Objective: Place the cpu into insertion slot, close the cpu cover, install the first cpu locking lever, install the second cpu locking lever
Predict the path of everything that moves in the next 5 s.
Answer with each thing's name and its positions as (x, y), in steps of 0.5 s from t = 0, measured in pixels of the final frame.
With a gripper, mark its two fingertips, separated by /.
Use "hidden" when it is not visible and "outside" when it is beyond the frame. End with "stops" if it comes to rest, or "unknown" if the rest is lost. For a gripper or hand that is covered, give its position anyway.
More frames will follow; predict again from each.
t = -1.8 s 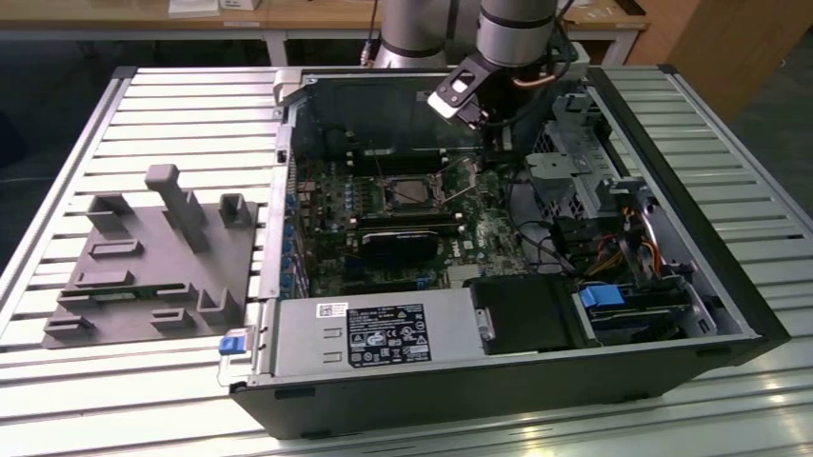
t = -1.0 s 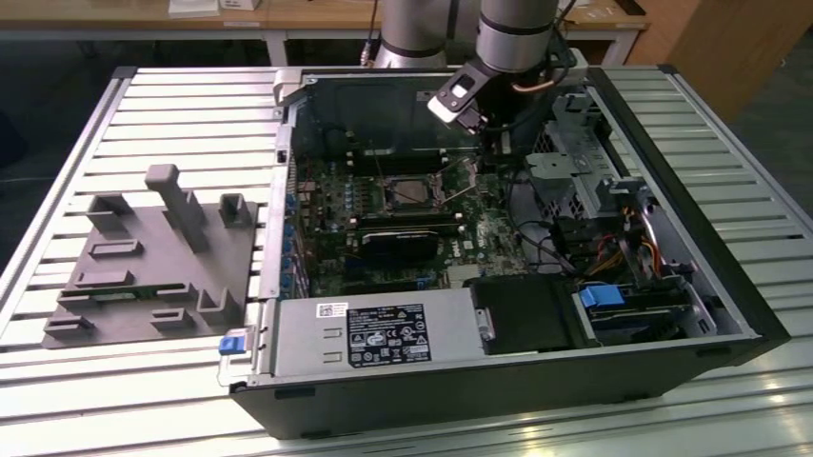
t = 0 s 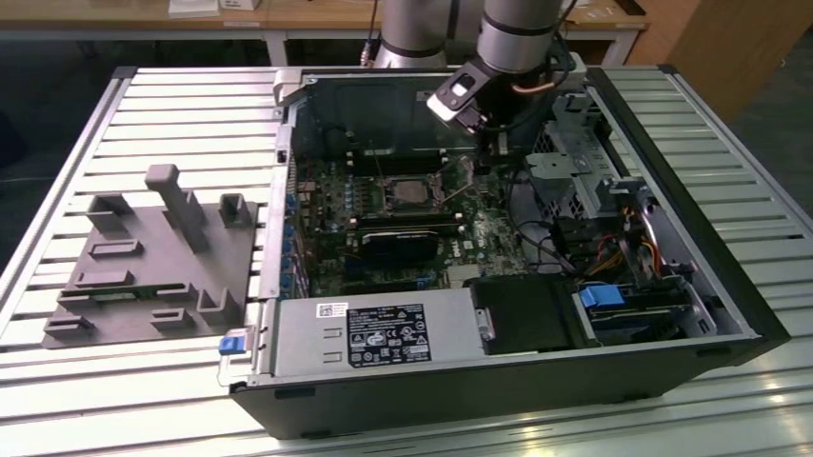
metal cpu locking lever: (457, 194) (456, 194) (454, 193) (451, 190) (446, 189) (440, 188) (436, 188) (434, 188) stops
gripper: (480, 178)/(480, 178) (477, 178)/(477, 178) (474, 178)/(474, 178) (465, 178)/(465, 178) (457, 178)/(457, 178) (448, 178)/(448, 178) (440, 179)/(440, 179) (437, 179)/(437, 179) (429, 180)/(429, 180) (424, 181)/(424, 181) (420, 183)/(420, 182)

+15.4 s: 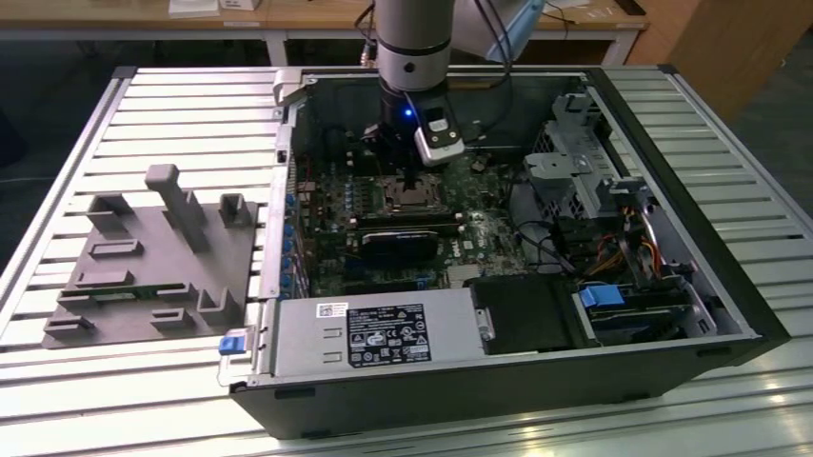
gripper: (411, 190)/(411, 190) (405, 192)/(405, 192) (400, 193)/(400, 193) stops

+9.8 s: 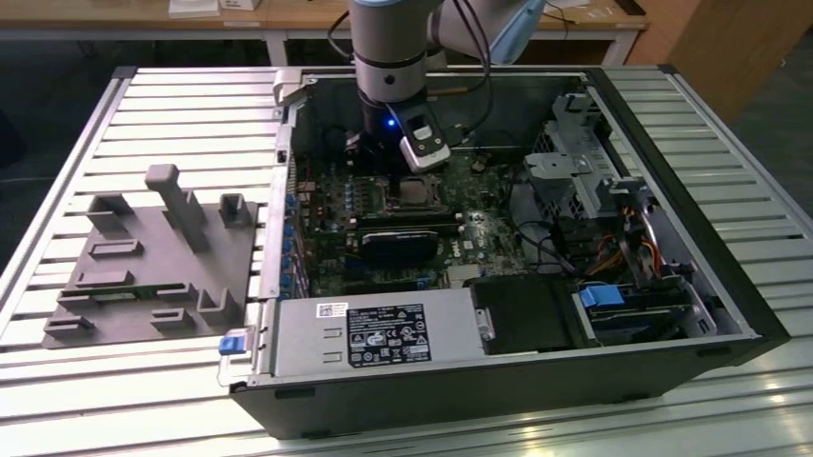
gripper: (396, 195)/(396, 195) (396, 194)/(396, 194) (398, 194)/(398, 194) (405, 194)/(405, 194) (411, 194)/(411, 194) (411, 192)/(411, 192) (412, 188)/(411, 188) (412, 183)/(412, 183) stops

